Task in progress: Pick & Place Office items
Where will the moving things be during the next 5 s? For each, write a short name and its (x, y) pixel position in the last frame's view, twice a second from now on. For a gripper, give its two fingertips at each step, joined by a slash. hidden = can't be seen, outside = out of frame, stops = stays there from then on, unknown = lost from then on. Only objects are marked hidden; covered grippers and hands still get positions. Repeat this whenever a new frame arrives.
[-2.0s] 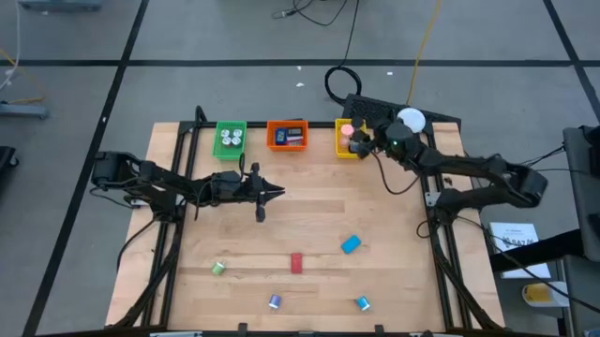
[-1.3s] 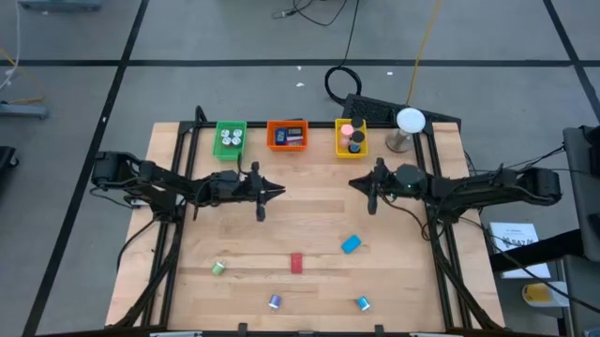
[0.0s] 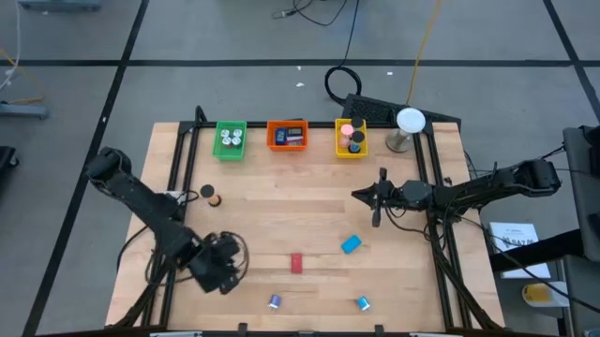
green thread spool: hidden hidden hidden hidden (274, 236) (298, 222) (314, 220) stops
robot's left gripper: (236, 263)/(241, 272) (214, 261)/(223, 272) (213, 265)/(222, 276) (228, 257)/(232, 264) (279, 233)/(280, 242) (303, 220)/(303, 228) (318, 217)/(317, 225) stops
robot's right gripper: (352, 193)/(352, 192) (352, 193)/(352, 192) (352, 193)/(352, 192) (352, 193)/(352, 192) (352, 193)/(352, 193) (349, 197)/(349, 196) (330, 215)/(330, 214) (323, 218)/(323, 217) stops

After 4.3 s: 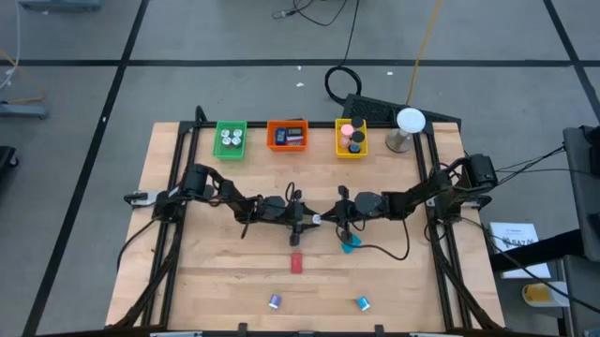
green thread spool: (317, 219) (316, 219) (316, 219) (316, 219) (316, 219) (316, 219) (313, 214) (292, 198) hidden hidden hidden
robot's left gripper: (320, 216)/(320, 226) (320, 215)/(319, 226) (317, 212)/(316, 230) (318, 211)/(317, 227) (319, 210)/(319, 226) (320, 213)/(319, 226) (320, 217)/(319, 224) (275, 184)/(278, 192) (227, 149)/(234, 152) (221, 143)/(228, 146) (225, 147)/(231, 149)
robot's right gripper: (320, 218)/(320, 217) (320, 216)/(320, 215) (323, 216)/(323, 215) (342, 219)/(342, 218) stops

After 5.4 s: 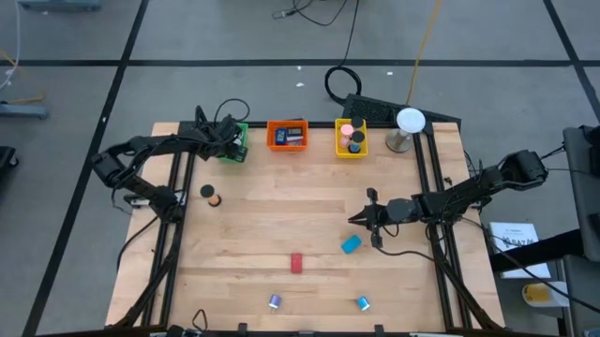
blue eraser: (351, 244) (351, 244) (351, 244) (351, 244) (351, 244) (351, 244) (351, 244) (349, 241) (345, 233) (341, 224) (324, 198)
robot's left gripper: (223, 147)/(232, 150) (220, 143)/(230, 146) (234, 142)/(238, 144) (269, 177)/(269, 178) (274, 183)/(274, 186) stops
robot's right gripper: (348, 221)/(348, 220) (348, 221)/(348, 220) (347, 221)/(347, 220) (343, 214)/(343, 213) (341, 208)/(341, 207) (350, 227)/(351, 220) (353, 246)/(353, 231) (354, 255)/(350, 237) (354, 252)/(349, 236) (349, 243)/(347, 234) (319, 198)/(321, 190)

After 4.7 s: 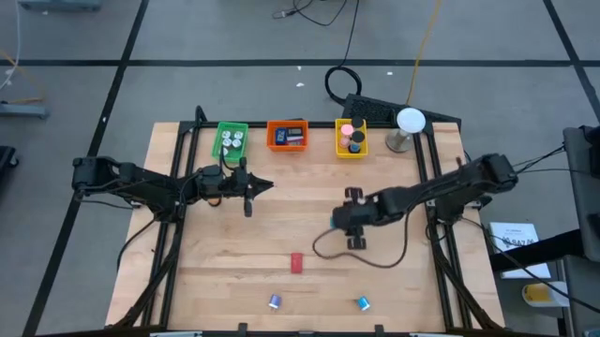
blue eraser: (339, 221) (314, 183) (298, 140) (294, 136) (293, 138) (295, 140) stops
robot's left gripper: (274, 184)/(274, 186) (274, 184)/(274, 186) (274, 183)/(274, 186) (274, 183)/(274, 186) (274, 183)/(274, 186) (274, 183)/(274, 186) (274, 183)/(274, 186) (274, 183)/(274, 186) (274, 183)/(274, 185) (275, 183)/(275, 185) (278, 206)/(279, 208)
robot's right gripper: (341, 228)/(340, 219) (312, 189)/(315, 181) (300, 146)/(304, 138) (296, 139)/(298, 131) (293, 142)/(295, 134) (296, 144)/(297, 135) (298, 141)/(300, 131) (305, 154)/(305, 153) (324, 184)/(324, 183) (336, 195)/(336, 195) (339, 194)/(339, 194)

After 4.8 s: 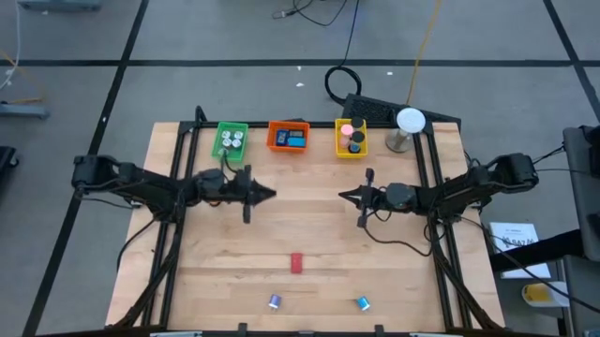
purple thread spool: (275, 301) (275, 301) hidden (275, 301) (275, 301) hidden hidden hidden hidden hidden (309, 221)
robot's left gripper: (277, 191)/(277, 193) (278, 233)/(278, 236) (286, 290)/(287, 293) (273, 298)/(281, 309) (270, 295)/(281, 308) (268, 294)/(277, 305) (272, 268)/(276, 275) (303, 217)/(305, 225) (306, 218)/(308, 228) (297, 220)/(300, 234) (303, 226)/(305, 233)
robot's right gripper: (339, 193)/(339, 193) (340, 197)/(340, 197) (342, 205)/(342, 205) (343, 205)/(343, 205) (343, 205)/(343, 205) (343, 205)/(343, 205) (343, 205)/(343, 205) (343, 205)/(343, 205) (343, 205)/(343, 205) (339, 213)/(339, 204) (323, 229)/(318, 213)

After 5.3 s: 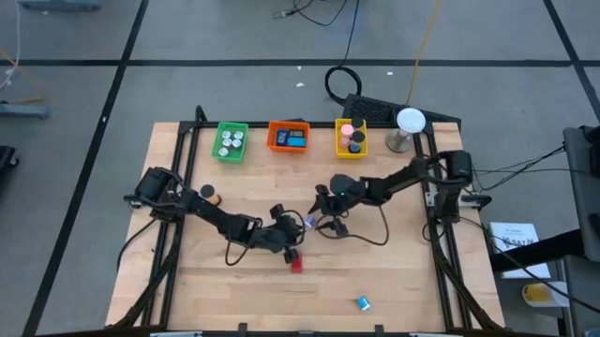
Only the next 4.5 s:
robot's left gripper: (305, 229)/(306, 232) (302, 225)/(306, 237) (295, 214)/(303, 229) (302, 216)/(308, 231) (305, 221)/(308, 228) (303, 220)/(306, 228) (271, 214)/(274, 221) (259, 208)/(263, 216) (257, 206)/(263, 215) (254, 202)/(261, 214)

